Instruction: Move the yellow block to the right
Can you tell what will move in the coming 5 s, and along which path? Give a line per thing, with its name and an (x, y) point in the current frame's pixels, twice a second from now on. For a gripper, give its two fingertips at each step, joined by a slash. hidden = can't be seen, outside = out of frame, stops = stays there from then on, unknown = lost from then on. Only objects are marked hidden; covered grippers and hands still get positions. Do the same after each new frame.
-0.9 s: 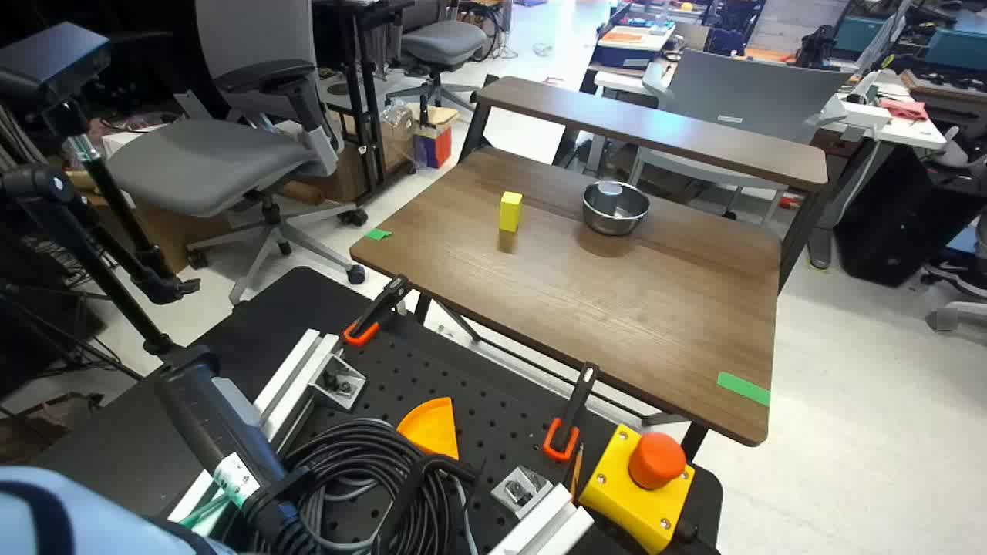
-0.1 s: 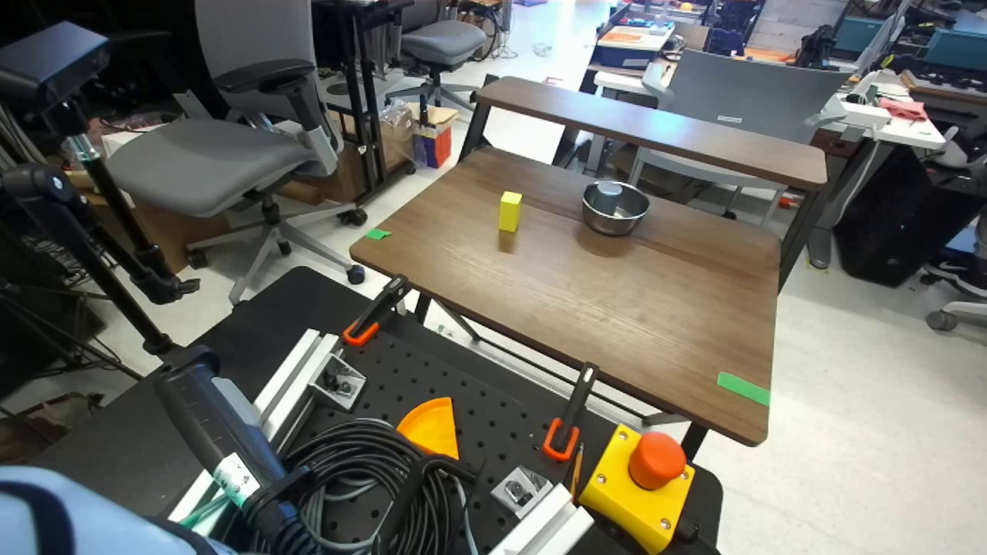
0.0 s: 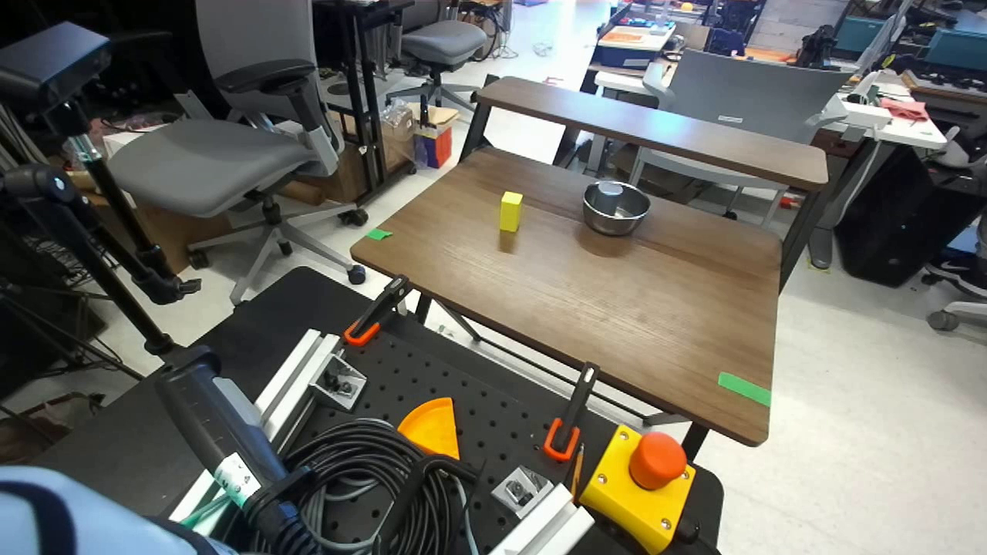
yellow block: (510, 211) (510, 211) (510, 211) (510, 211) (511, 211) (512, 211) (514, 211) (573, 232) (633, 252) (679, 270) (677, 274)
gripper: outside (626, 44)/(552, 18) (569, 136)/(512, 122) (539, 167)/(488, 156) (532, 187)/(483, 177) (530, 204)/(492, 196) (523, 214)/(505, 211) (560, 168)/(539, 165) (679, 227)/(656, 219) (687, 280)/(667, 270) (691, 285)/(662, 270)

